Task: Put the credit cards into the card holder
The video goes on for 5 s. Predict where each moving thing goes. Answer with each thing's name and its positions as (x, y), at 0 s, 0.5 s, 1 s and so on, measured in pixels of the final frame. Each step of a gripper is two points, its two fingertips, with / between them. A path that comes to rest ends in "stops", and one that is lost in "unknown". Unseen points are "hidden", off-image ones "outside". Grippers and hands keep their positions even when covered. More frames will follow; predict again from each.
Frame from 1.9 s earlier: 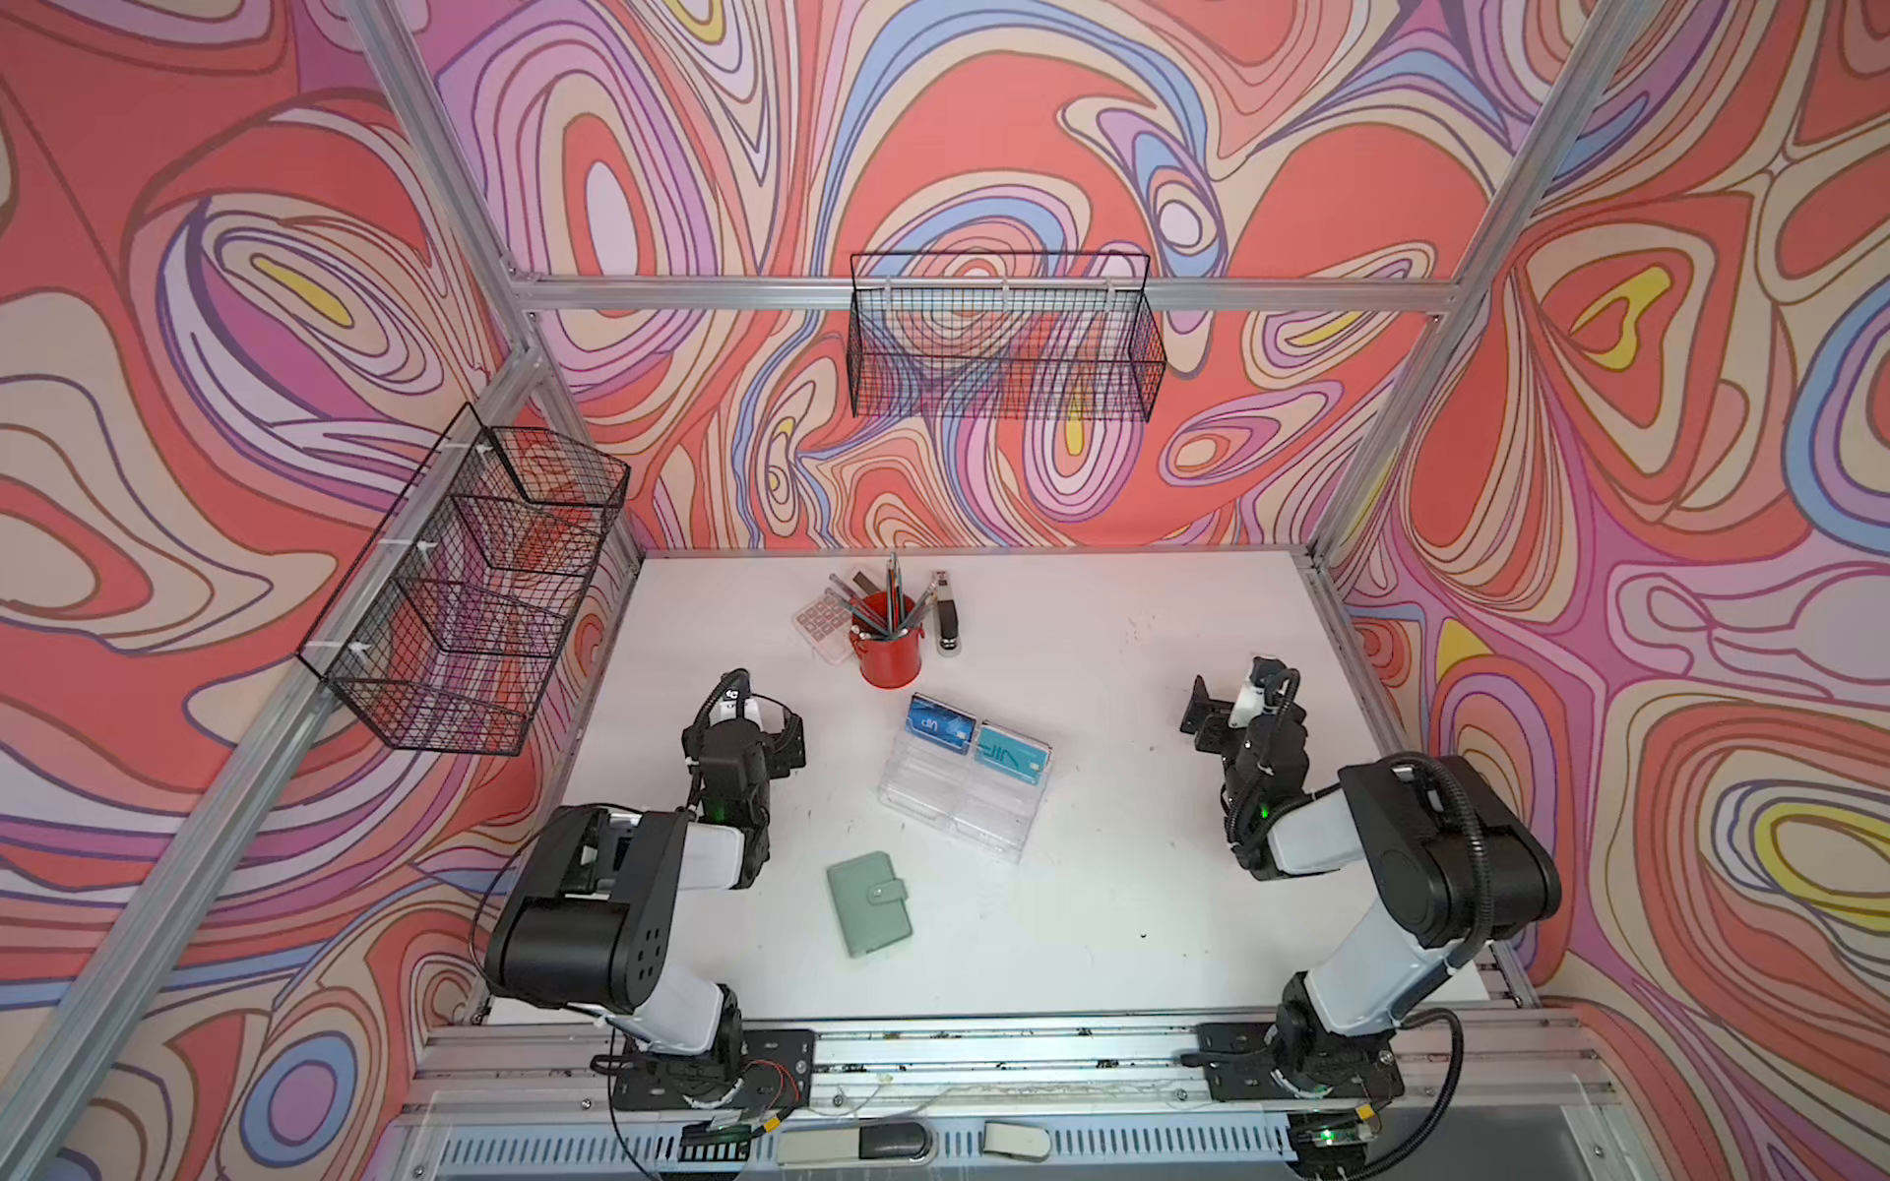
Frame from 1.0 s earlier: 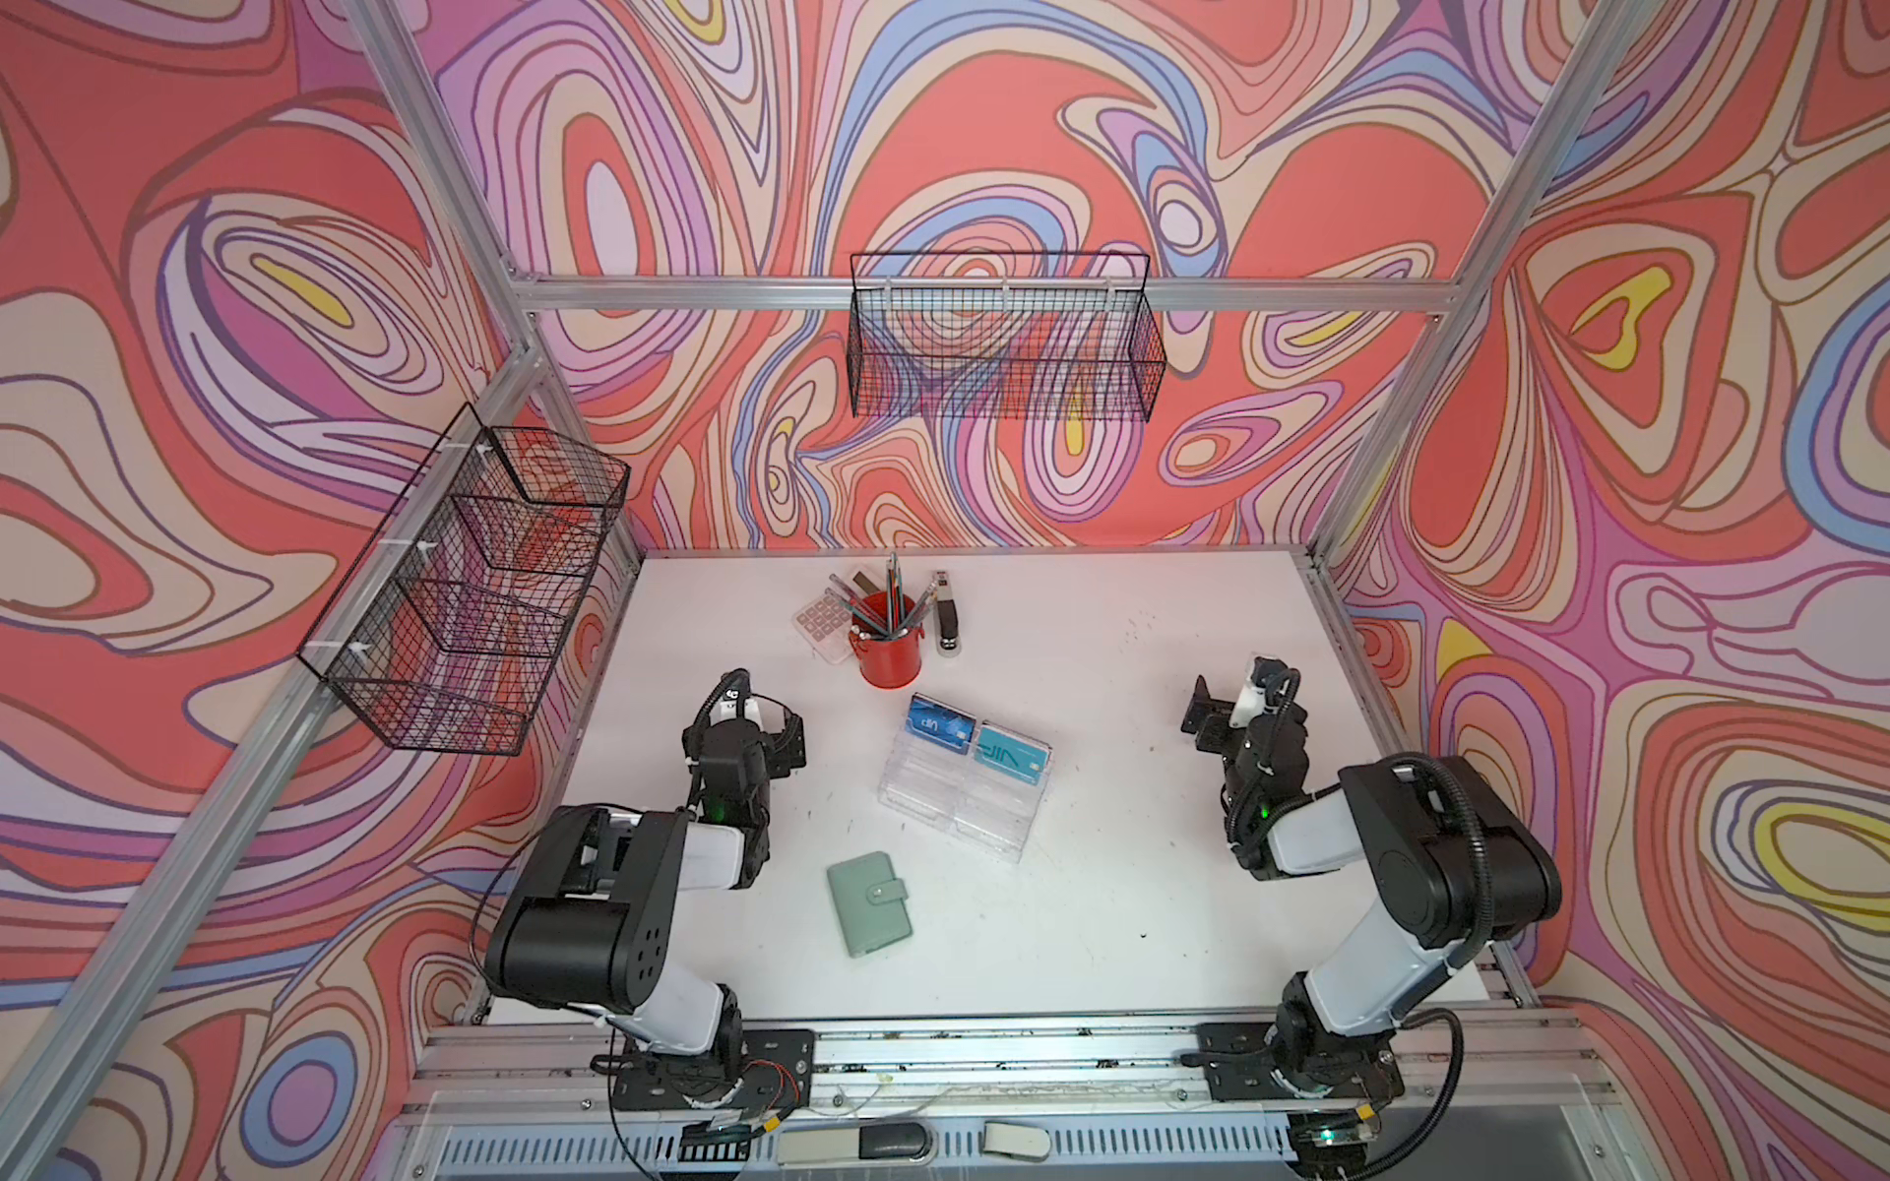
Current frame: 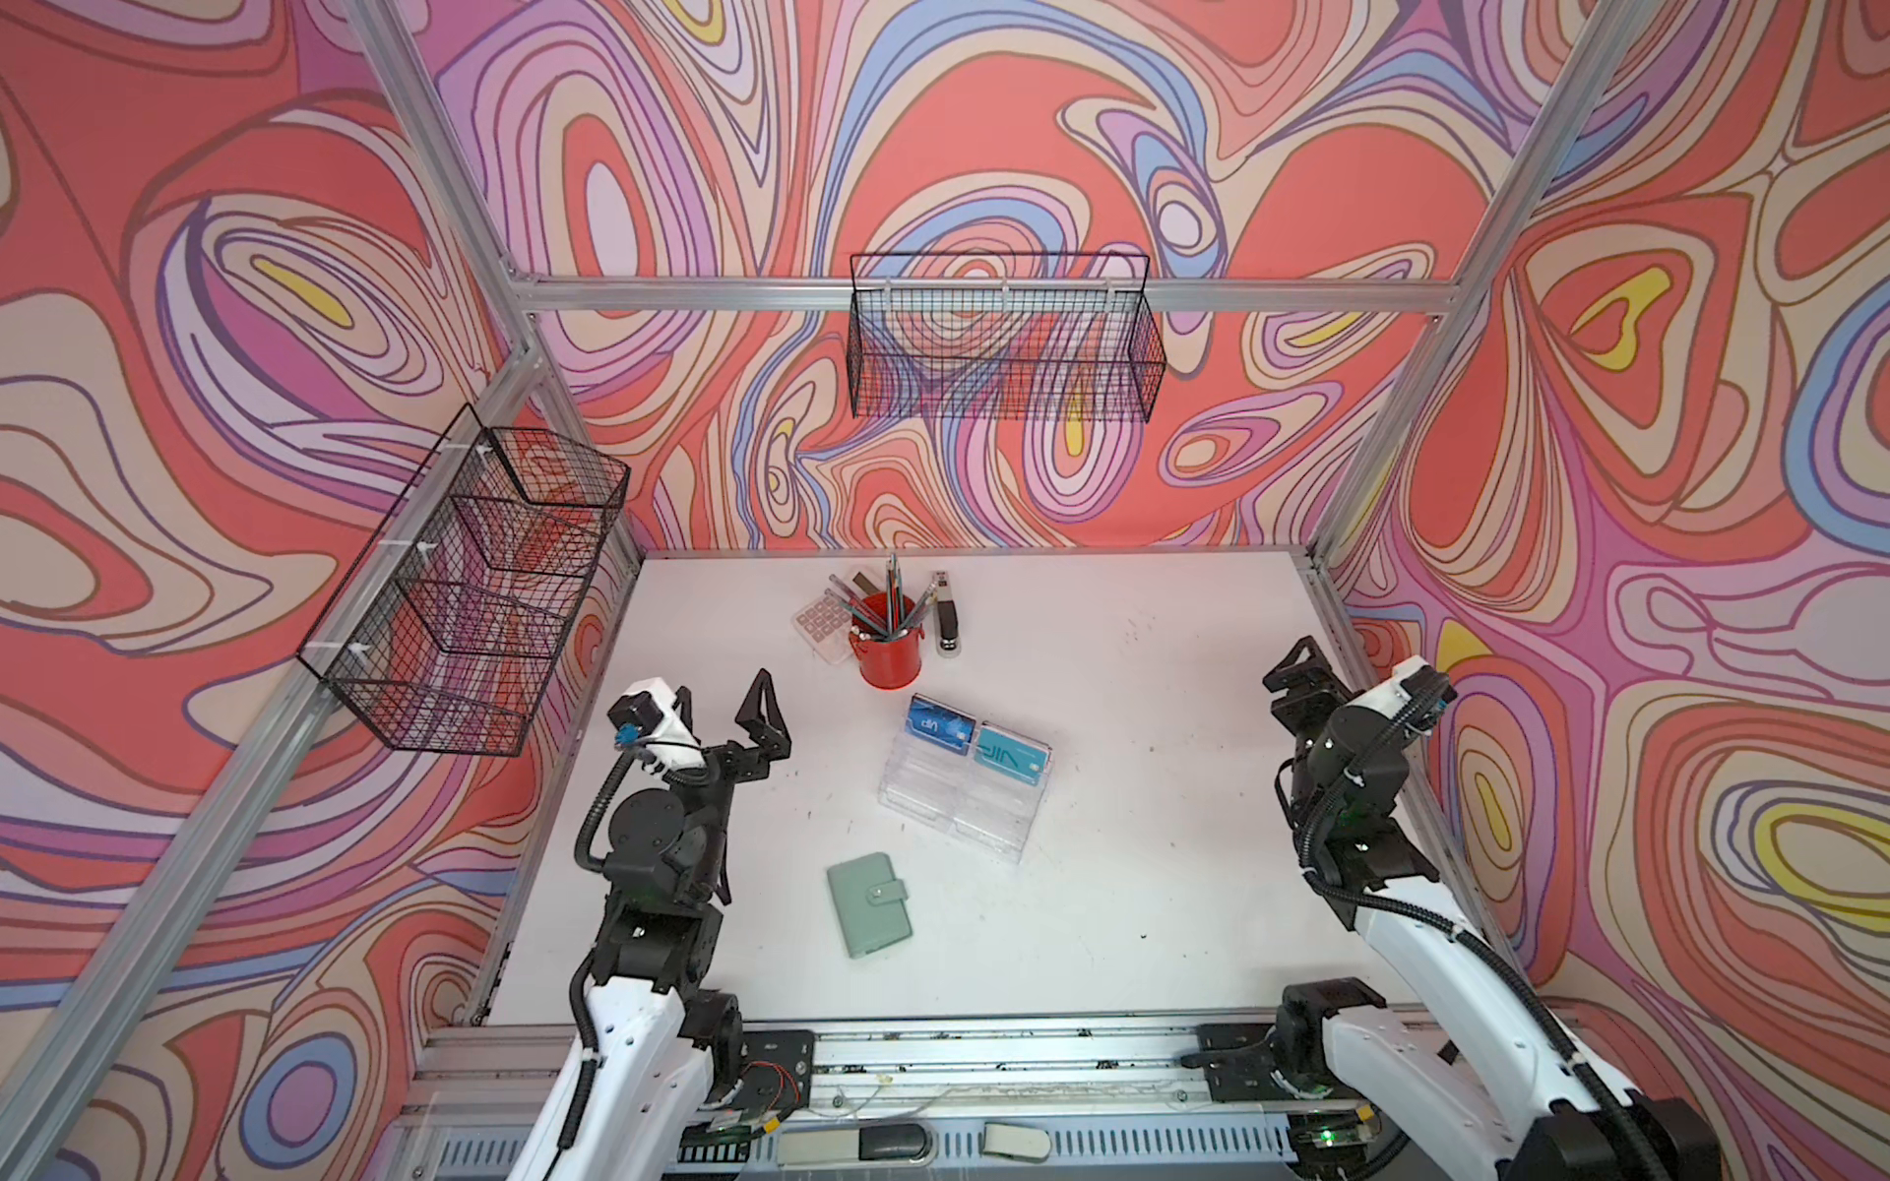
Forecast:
green card holder wallet: (868, 903) (868, 903) (868, 903) (868, 903) (868, 903) (868, 903) (873, 894) (878, 884) (880, 861) (906, 810) (938, 763)
robot's left gripper: (692, 687)/(766, 673) (695, 781)/(748, 749) (778, 819)/(803, 799) (784, 890)/(812, 873) (833, 914)/(852, 903) (834, 924)/(852, 913) (846, 906)/(862, 896) (857, 898)/(872, 888) (847, 885)/(866, 874) (816, 777)/(850, 764) (875, 739)/(900, 743)
robot's right gripper: (1304, 638)/(1355, 690) (1135, 684)/(1184, 704) (915, 820)/(965, 803) (886, 865)/(930, 851) (893, 879)/(932, 870) (890, 885)/(926, 877) (883, 887)/(919, 878) (883, 877)/(913, 872) (896, 866)/(898, 866) (927, 781)/(928, 781) (973, 760)/(973, 760)

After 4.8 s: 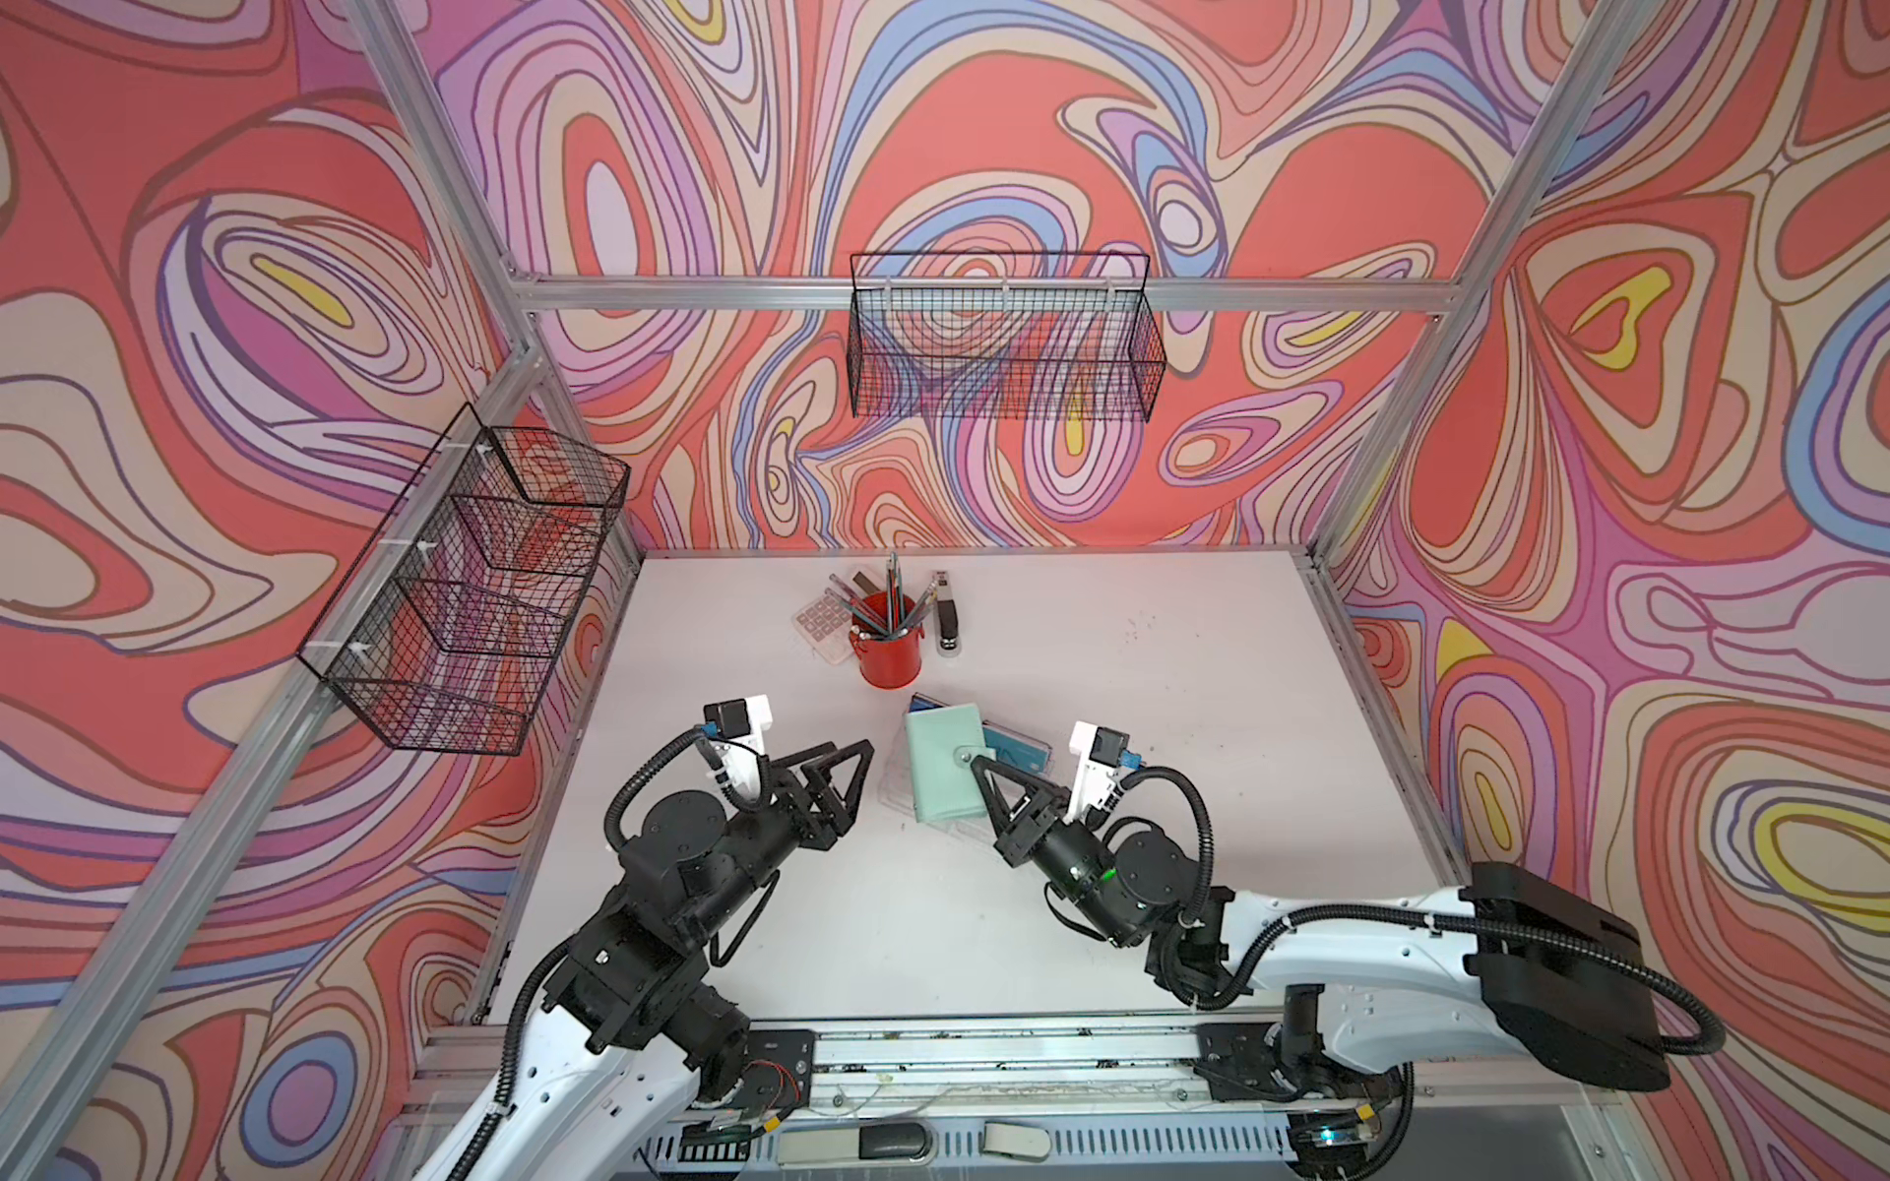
green card holder wallet: (945, 762) (928, 764) (916, 759) (904, 751) (892, 748) (877, 752) (867, 756) stops
robot's left gripper: (838, 746)/(871, 745) (896, 749)/(913, 754) (907, 751)/(916, 755) (909, 760)/(911, 760) (880, 736)/(883, 736) (871, 744)/(874, 744) (859, 749)/(862, 749) stops
robot's right gripper: (976, 761)/(976, 761) (954, 765)/(954, 765) (952, 763)/(953, 763) (952, 760)/(960, 758) (932, 714)/(960, 714) (880, 734)/(908, 730) (885, 740)/(890, 739) (909, 748)/(909, 748) (967, 739)/(967, 739) (972, 761)/(984, 759) (929, 776)/(941, 771)

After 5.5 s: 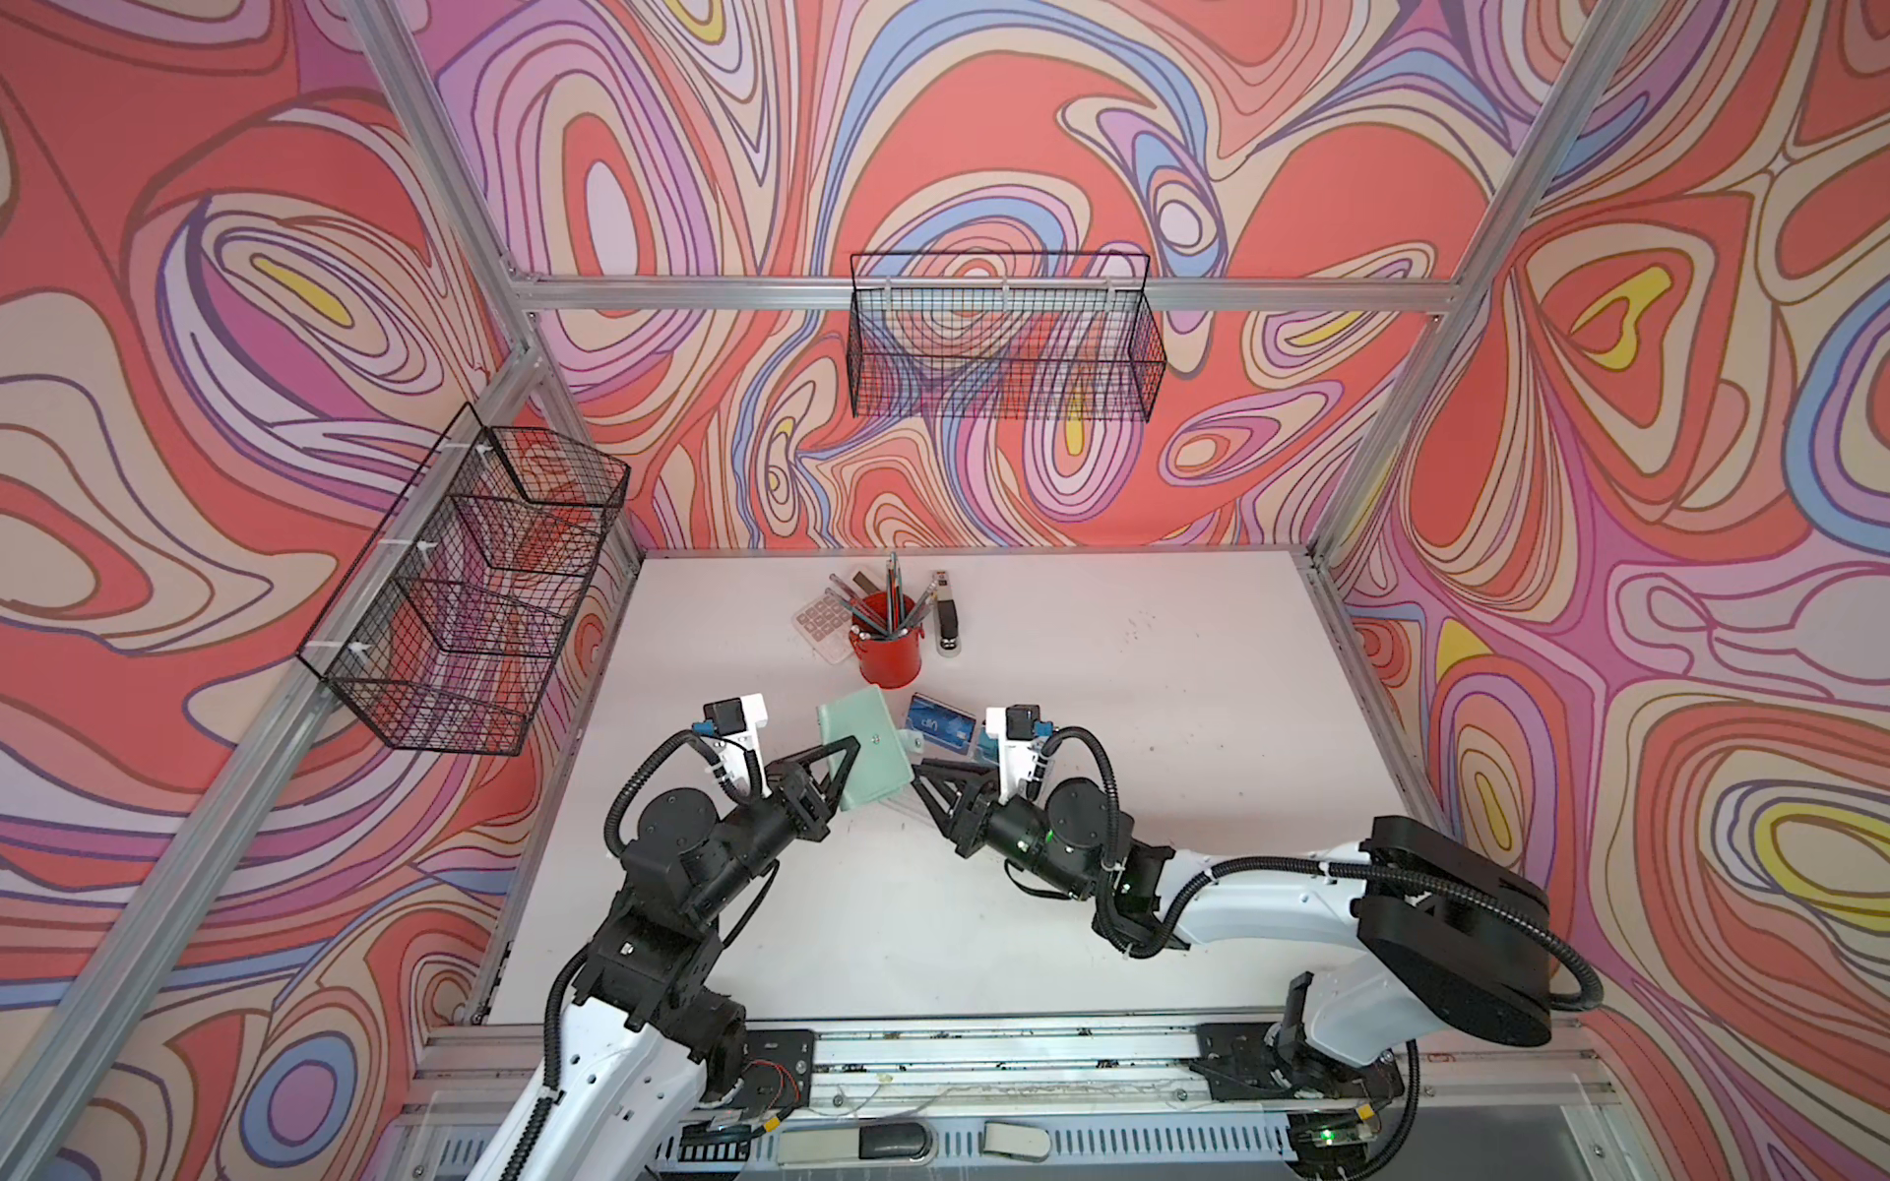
green card holder wallet: (862, 747) (860, 747) (861, 747) (868, 743) (876, 741) (898, 738) (935, 735) (954, 740) stops
robot's left gripper: (853, 742)/(855, 742) (850, 743)/(851, 743) (850, 743)/(852, 743) (849, 739)/(851, 739) (864, 740)/(865, 741) (872, 744)/(880, 747) (863, 742)/(898, 750) (921, 746)/(975, 764) (897, 738)/(946, 749) (867, 740)/(914, 746) (916, 755)/(980, 778)
robot's right gripper: (909, 771)/(920, 766) (904, 770)/(918, 764) (908, 765)/(921, 758) (893, 758)/(916, 746) (875, 766)/(893, 754) (892, 766)/(892, 766) (954, 752)/(955, 752) (955, 760)/(955, 760) (968, 765)/(969, 764) (985, 753)/(985, 753) (969, 760)/(970, 760)

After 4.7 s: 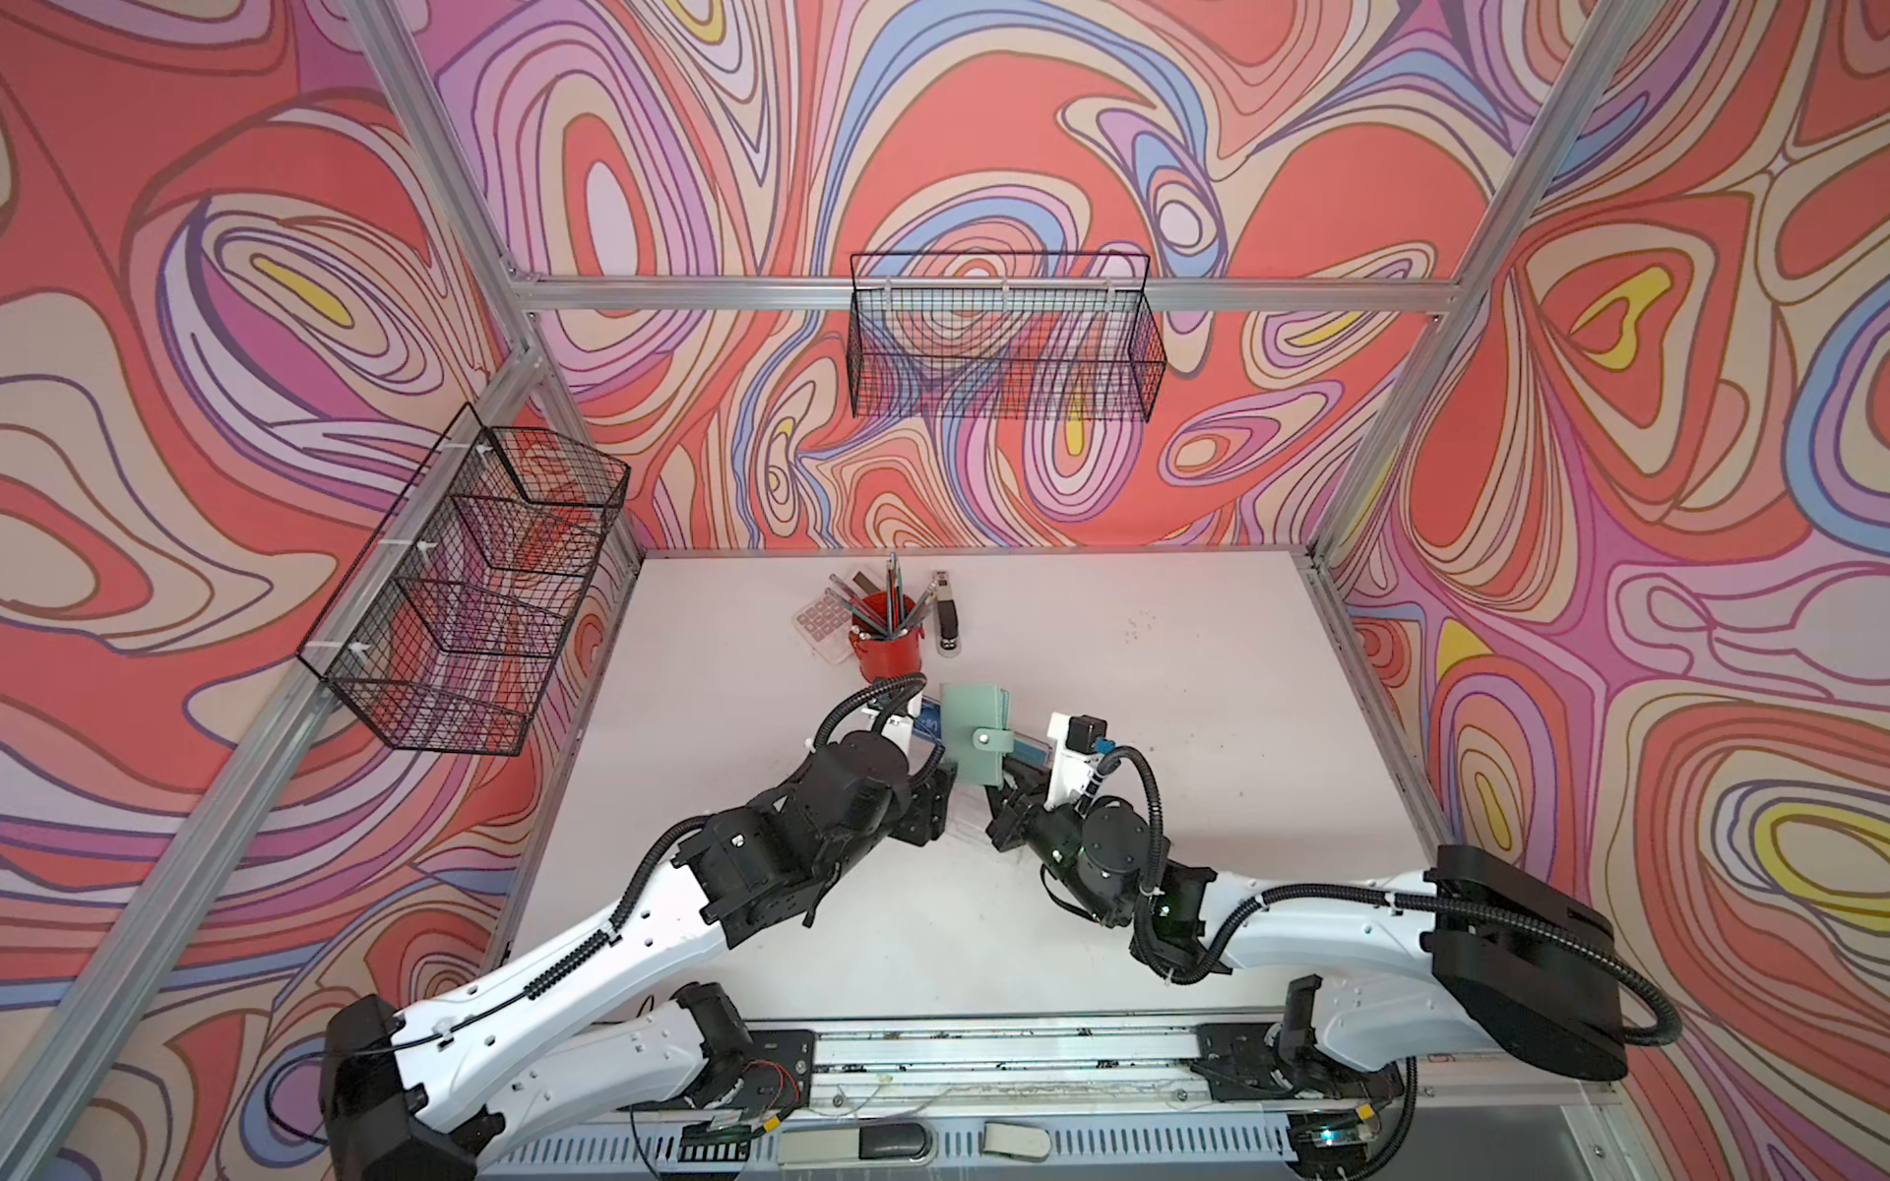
green card holder wallet: (974, 732) (963, 738) (961, 738) (954, 742) (944, 749) (939, 751) (927, 765) (928, 830) (928, 889) (921, 918) (915, 920)
robot's left gripper: (902, 752)/(955, 767) (914, 753)/(987, 780) (909, 752)/(985, 779) (880, 741)/(936, 746) (870, 757)/(905, 757) (888, 753)/(909, 755) (890, 761)/(891, 761) (893, 832)/(894, 832) (890, 906)/(892, 905) (882, 919)/(883, 919) (876, 916)/(879, 914)
robot's right gripper: (979, 752)/(980, 752) (965, 759)/(966, 759) (958, 759)/(958, 758) (968, 763)/(969, 763) (986, 765)/(987, 765) (976, 767)/(977, 767) (963, 778)/(963, 778) (958, 850)/(959, 850) (951, 929)/(951, 929) (969, 928)/(986, 934) (958, 900)/(986, 904)

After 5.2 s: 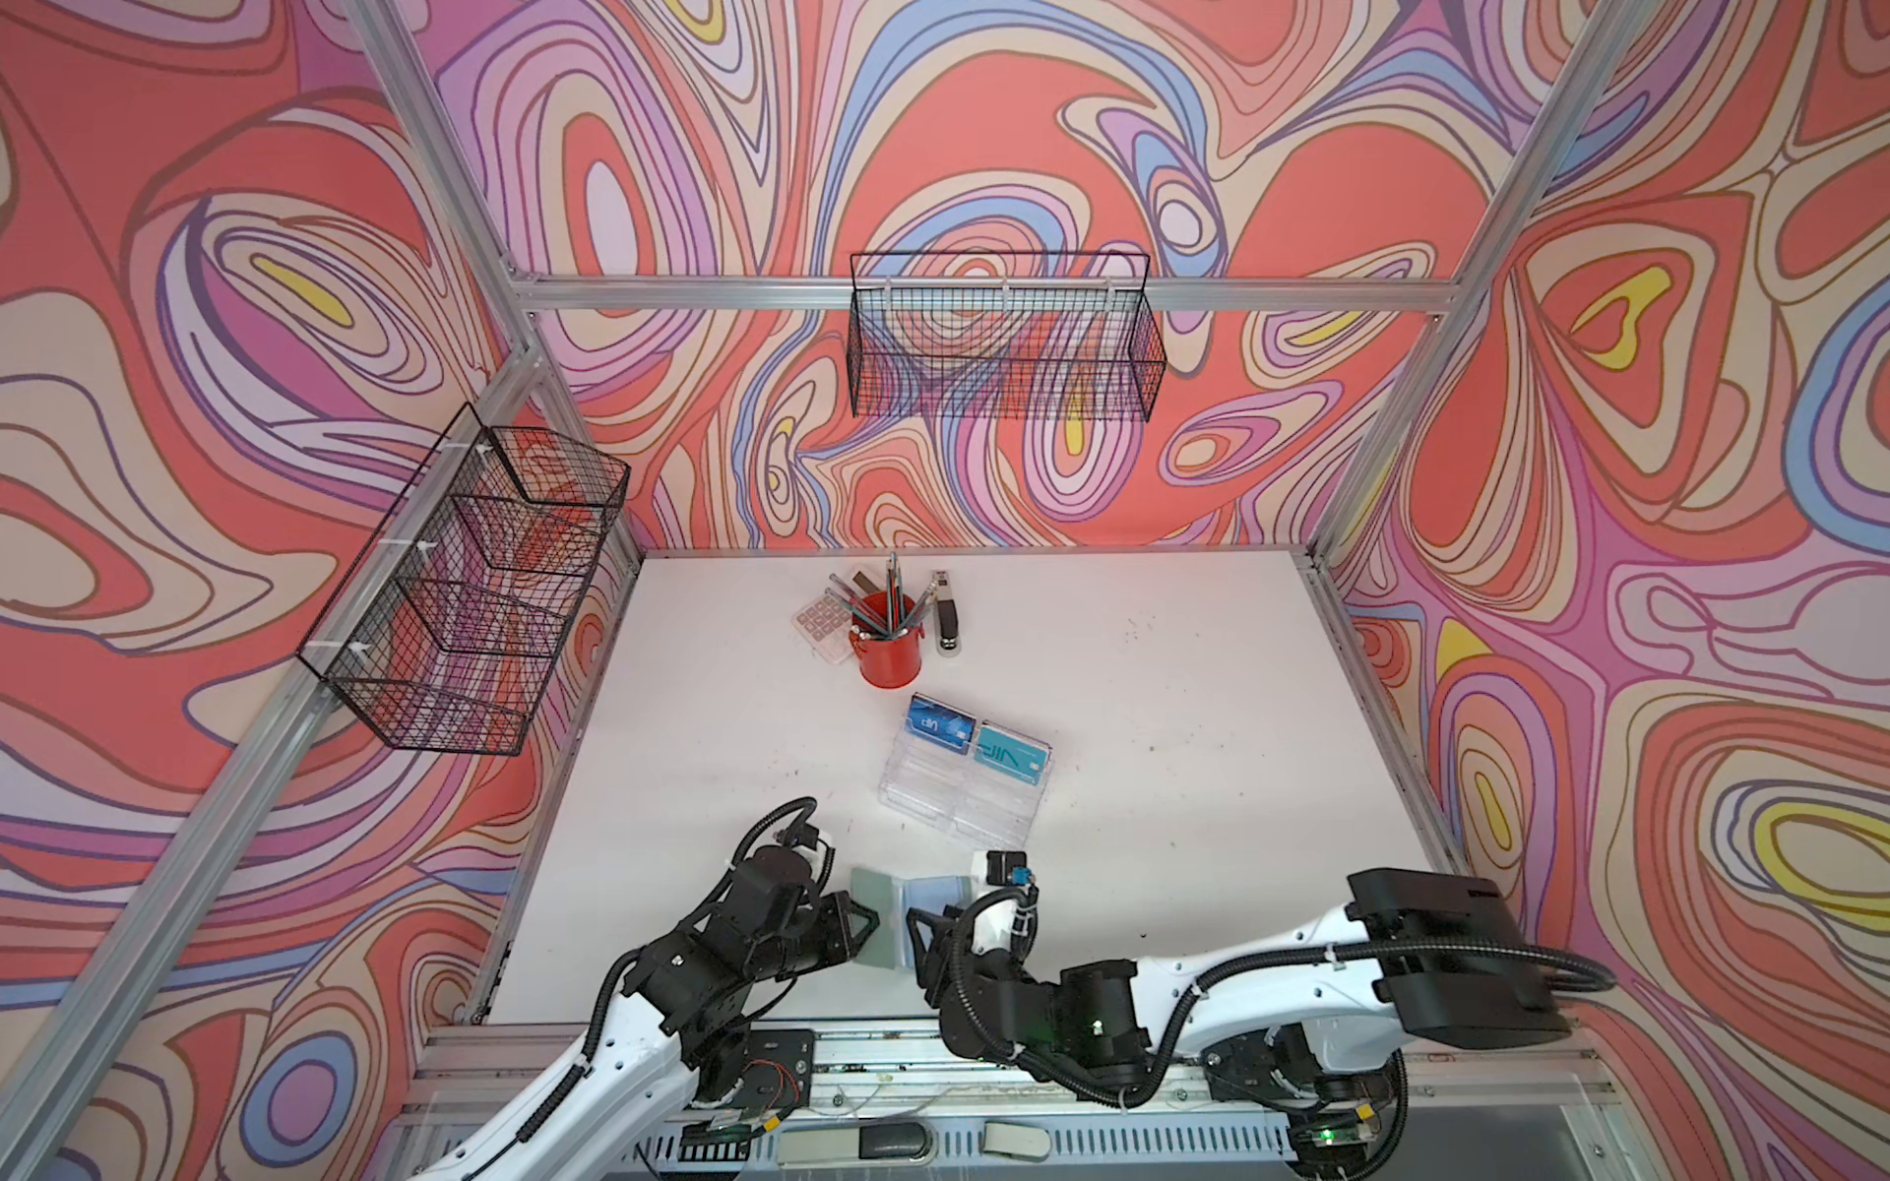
robot's right gripper: (910, 914)/(943, 912) (911, 913)/(943, 909) (981, 887)/(1010, 889) (986, 886)/(1014, 888) (964, 878)/(993, 879) (931, 904)/(959, 901) stops

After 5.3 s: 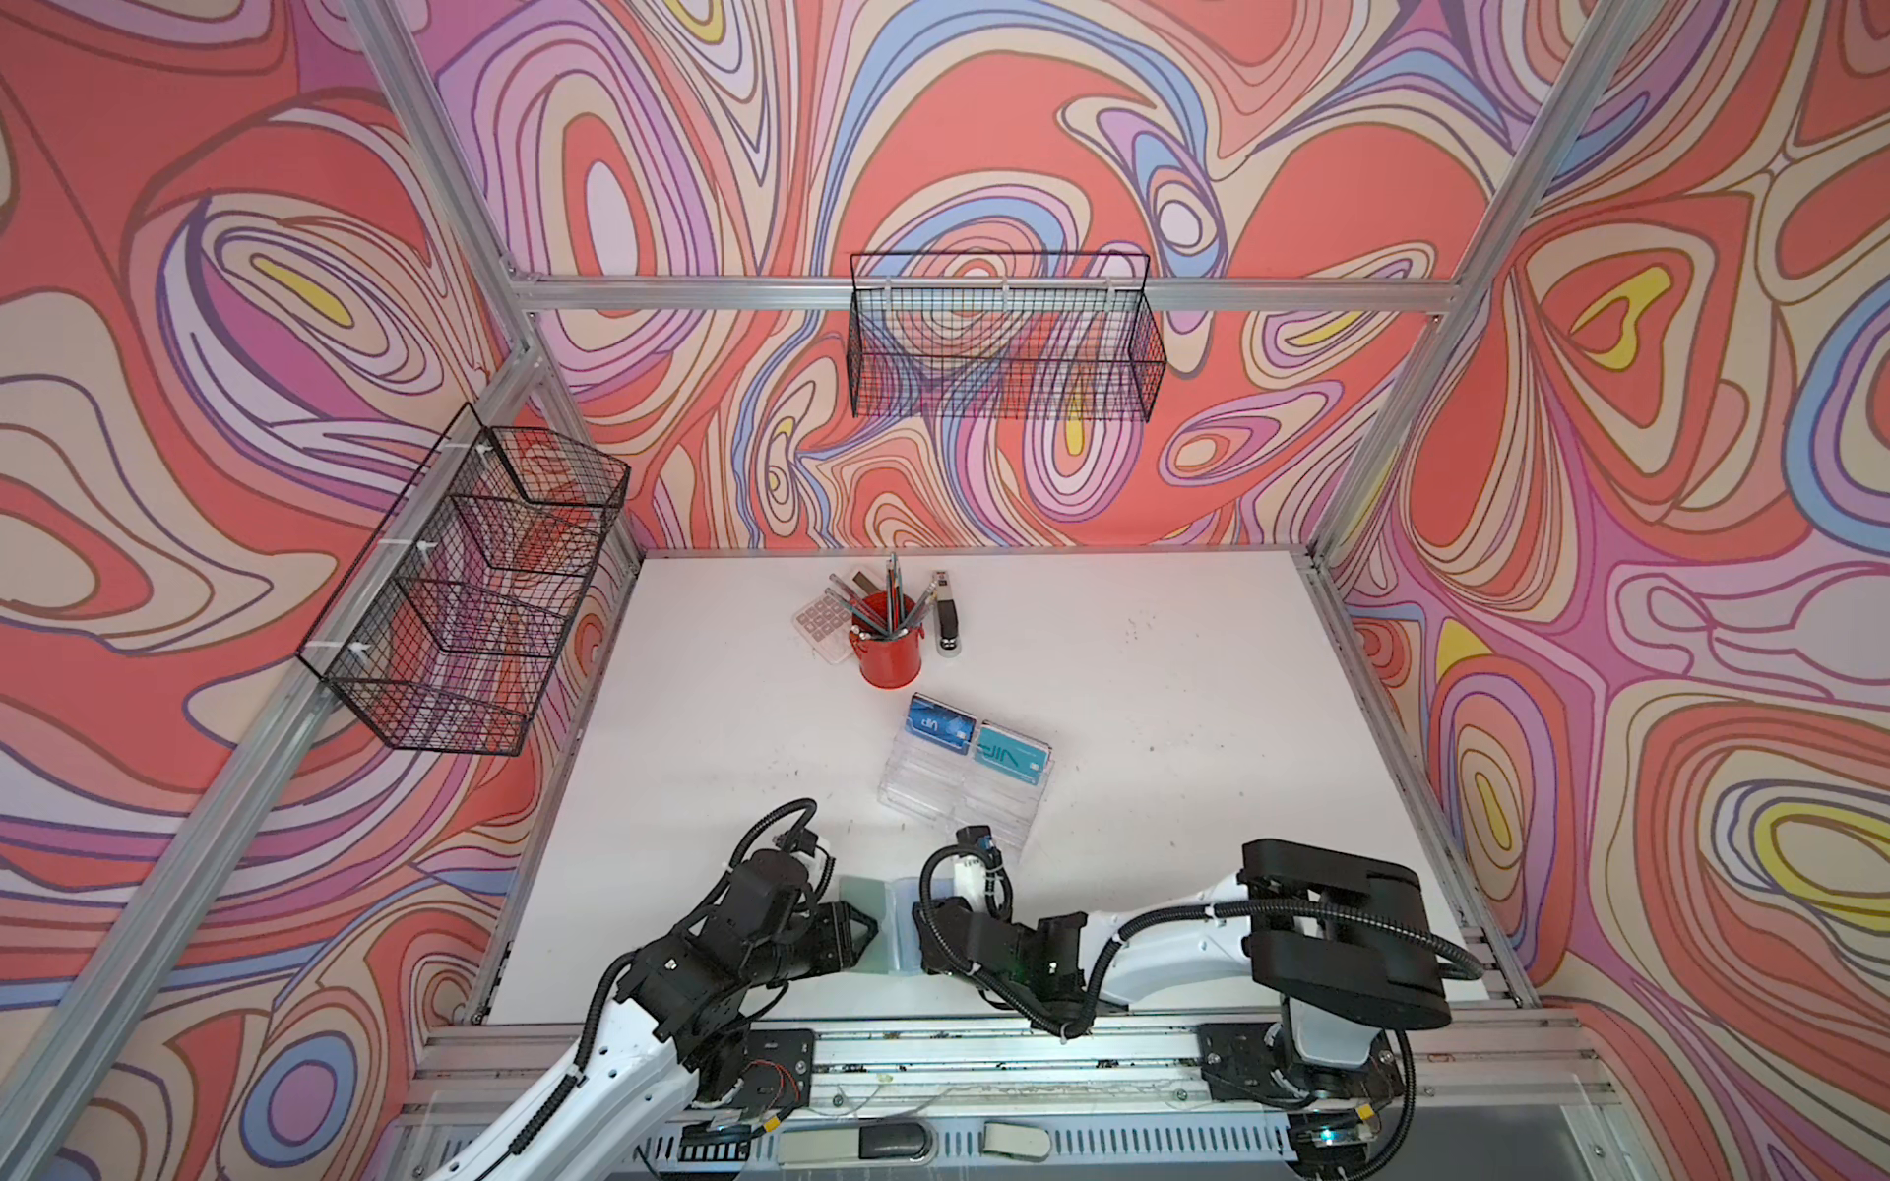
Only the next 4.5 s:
robot's left gripper: (854, 932)/(875, 927) (853, 932)/(876, 927) (843, 931)/(871, 924) (831, 935)/(870, 925) (848, 931)/(855, 928) (849, 930)/(854, 929) (848, 930)/(856, 928) (819, 932)/(860, 920) (800, 918)/(854, 903) (831, 928)/(843, 924)
robot's right gripper: (915, 909)/(935, 907) (895, 913)/(914, 911) (878, 921)/(895, 919) (870, 929)/(880, 928) (870, 931)/(882, 929) (885, 925)/(901, 923) (864, 938)/(884, 935) (858, 941)/(877, 938) (819, 959)/(837, 954) (847, 955)/(863, 951)

